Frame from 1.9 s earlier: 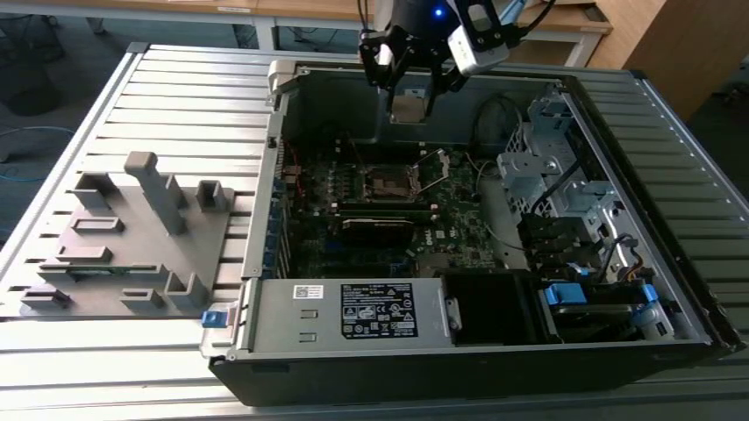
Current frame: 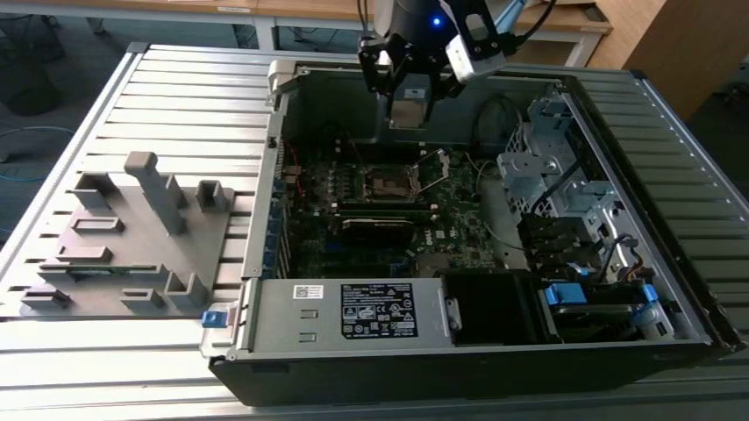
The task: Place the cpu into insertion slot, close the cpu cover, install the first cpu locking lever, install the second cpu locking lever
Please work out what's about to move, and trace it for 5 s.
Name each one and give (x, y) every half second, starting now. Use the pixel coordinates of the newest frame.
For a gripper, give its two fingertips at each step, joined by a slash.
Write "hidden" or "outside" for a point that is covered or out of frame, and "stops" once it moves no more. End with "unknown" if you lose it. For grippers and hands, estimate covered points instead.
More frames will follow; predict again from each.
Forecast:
square metallic CPU: (407, 113) (406, 116) (405, 118) (404, 123) (404, 127) (403, 132) (401, 138) (400, 142) (399, 146) (398, 151) (397, 156)
gripper: (423, 120)/(390, 118) (422, 122)/(390, 120) (422, 123)/(390, 122) (420, 127)/(389, 125) (419, 131)/(388, 130) (418, 136)/(387, 135) (417, 141)/(386, 139) (416, 145)/(386, 144) (415, 150)/(385, 148) (413, 154)/(384, 153) (412, 158)/(383, 157)

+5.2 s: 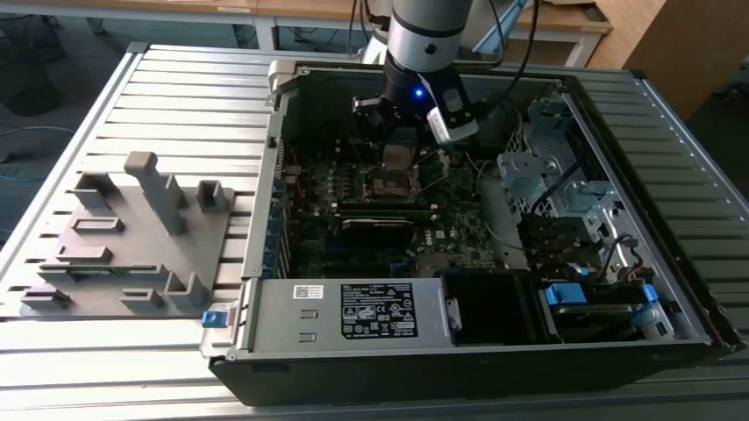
gripper: (412, 160)/(383, 159) (412, 161)/(383, 161) (412, 162)/(383, 161) (412, 164)/(384, 161) (413, 167)/(384, 162) (413, 169)/(385, 163) (414, 171)/(387, 163) (414, 173)/(388, 163) stops

